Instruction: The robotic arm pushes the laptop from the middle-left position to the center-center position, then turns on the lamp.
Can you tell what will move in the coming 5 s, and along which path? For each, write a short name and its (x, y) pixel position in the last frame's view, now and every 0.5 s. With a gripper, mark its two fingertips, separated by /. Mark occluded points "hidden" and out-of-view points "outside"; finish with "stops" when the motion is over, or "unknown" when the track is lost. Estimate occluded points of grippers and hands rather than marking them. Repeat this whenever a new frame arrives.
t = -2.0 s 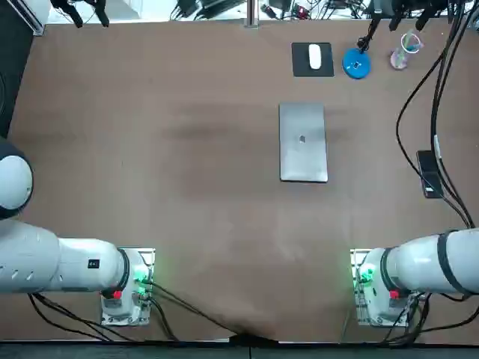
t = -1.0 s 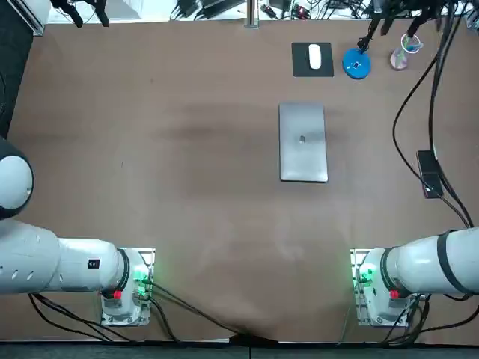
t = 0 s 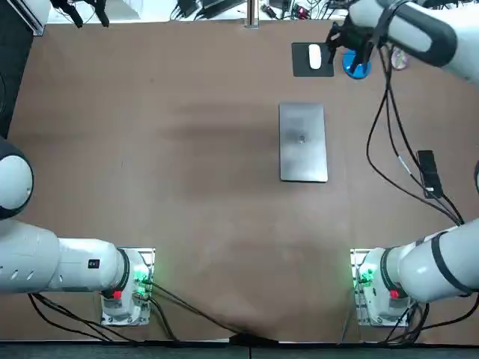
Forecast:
silver laptop: (303, 141) (303, 141) (303, 141) (303, 141) (303, 141) (303, 141) (303, 141) (303, 141) (305, 141) (311, 142) (318, 143)
right gripper: (330, 63)/(352, 73) (315, 81)/(330, 89) (300, 99)/(309, 104) (284, 117)/(287, 120) (280, 126)/(283, 130) (276, 135)/(278, 139) (273, 141)/(275, 145) (275, 143)/(277, 147) (278, 144)/(281, 147) (284, 142)/(287, 146) (292, 141)/(294, 144)

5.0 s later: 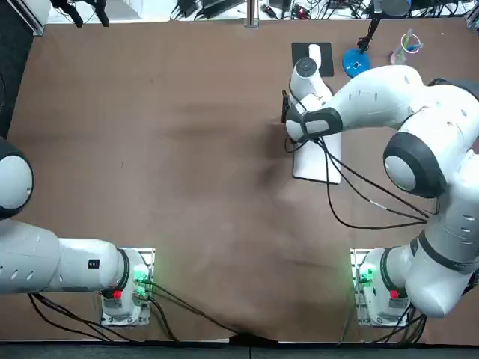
silver laptop: (318, 143) (324, 144) (332, 144) (340, 144) (345, 144) (349, 145) (352, 145) stops
right gripper: (292, 141)/(294, 144) (298, 141)/(300, 145) (306, 143)/(308, 147) (314, 144)/(316, 148) (319, 144)/(321, 148) (323, 144)/(325, 148) (327, 144)/(329, 148) (328, 135)/(330, 139) (328, 118)/(331, 121) (330, 102)/(332, 104) (334, 83)/(337, 86)

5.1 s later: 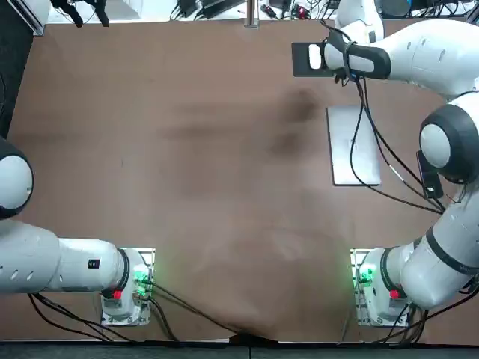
right gripper: (335, 80)/(338, 83) (341, 74)/(343, 76) (345, 72)/(347, 74) (348, 70)/(350, 72) (350, 66)/(352, 68) (351, 64)/(354, 66) stops

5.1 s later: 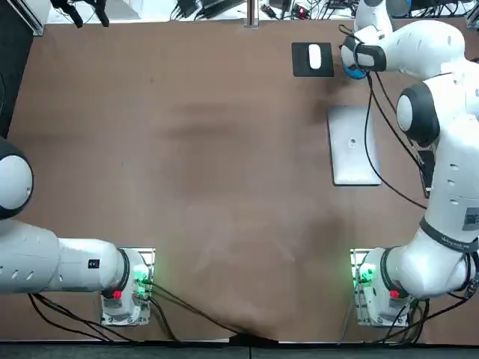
right gripper: (353, 66)/(356, 68) (353, 64)/(356, 67) (354, 64)/(357, 66) (354, 64)/(357, 66) (354, 64)/(357, 66) (354, 64)/(357, 66) (353, 64)/(356, 66) (352, 64)/(355, 66) (348, 61)/(352, 63) (344, 53)/(355, 55) (349, 44)/(365, 46)

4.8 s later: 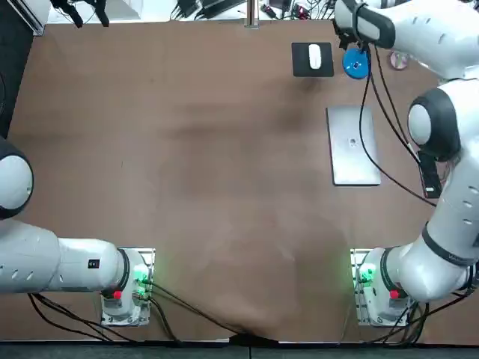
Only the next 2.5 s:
right gripper: (343, 49)/(362, 52) (355, 39)/(369, 41) (368, 28)/(387, 30) (383, 23)/(409, 22) (391, 25)/(419, 23) (398, 31)/(426, 28)

